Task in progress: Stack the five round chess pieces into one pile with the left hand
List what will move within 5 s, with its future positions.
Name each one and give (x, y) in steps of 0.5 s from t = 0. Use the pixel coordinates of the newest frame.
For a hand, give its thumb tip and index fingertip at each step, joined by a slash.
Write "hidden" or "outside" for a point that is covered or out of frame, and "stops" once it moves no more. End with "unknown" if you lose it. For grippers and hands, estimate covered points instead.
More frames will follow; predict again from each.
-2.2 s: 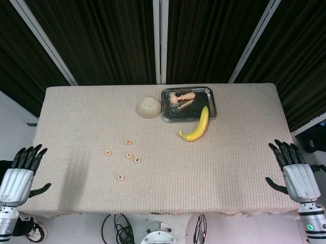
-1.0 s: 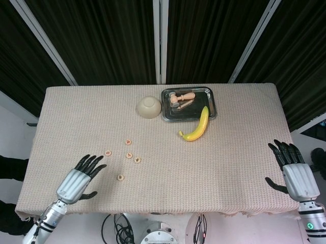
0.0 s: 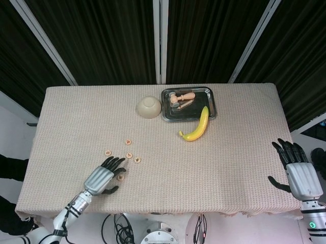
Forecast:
round wooden chess piece with black character: (121, 177) (121, 177) (121, 177) (121, 177) (118, 169) (112, 156) (108, 153) (107, 152) (107, 152) hidden hidden
left robot hand: (118, 187)/(126, 171) (118, 183)/(124, 173) (119, 181)/(123, 174) (119, 180)/(123, 174) (117, 172)/(120, 166) (111, 160)/(113, 153) (107, 156)/(109, 150) (107, 156)/(109, 149) (108, 156)/(111, 147) (123, 158)/(128, 149) (128, 160)/(133, 151)

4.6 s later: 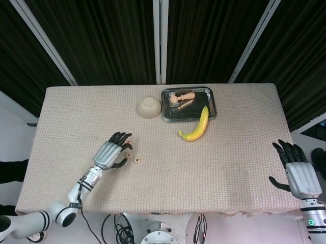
round wooden chess piece with red character: (129, 155) (129, 155) (129, 155) (128, 155) (122, 153) (110, 151) (108, 151) stops
left robot hand: (126, 159)/(132, 149) (128, 161)/(133, 151) (127, 161)/(132, 152) (126, 159)/(130, 152) (121, 157)/(124, 150) (110, 155)/(112, 148) (108, 155)/(110, 149) (106, 155)/(109, 149) (107, 156)/(111, 148) (124, 162)/(128, 153) (135, 165)/(140, 156)

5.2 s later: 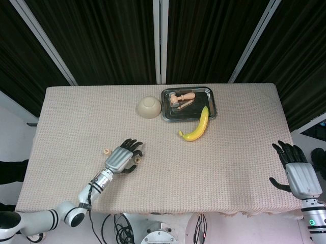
round wooden chess piece with black character: (138, 160) (137, 160) (137, 161) (131, 159) (119, 151) (111, 150) (107, 151) (106, 151) (106, 151) hidden hidden
left robot hand: (135, 165)/(141, 156) (135, 165)/(140, 157) (134, 165)/(139, 158) (129, 162)/(133, 156) (117, 155)/(120, 148) (110, 154)/(113, 147) (106, 154)/(109, 148) (105, 155)/(108, 148) (105, 155)/(110, 145) (122, 152)/(127, 143) (130, 148)/(133, 139)

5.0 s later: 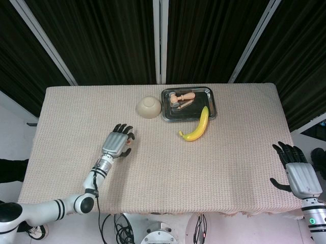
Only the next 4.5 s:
round wooden chess piece with red character: (128, 142) (128, 142) (128, 142) (127, 144) (122, 142) (108, 148) (106, 150) stops
left robot hand: (130, 148)/(133, 139) (127, 147)/(130, 137) (126, 147)/(128, 139) (126, 147)/(127, 141) (121, 146)/(122, 139) (106, 152)/(108, 145) (105, 154)/(106, 147) stops

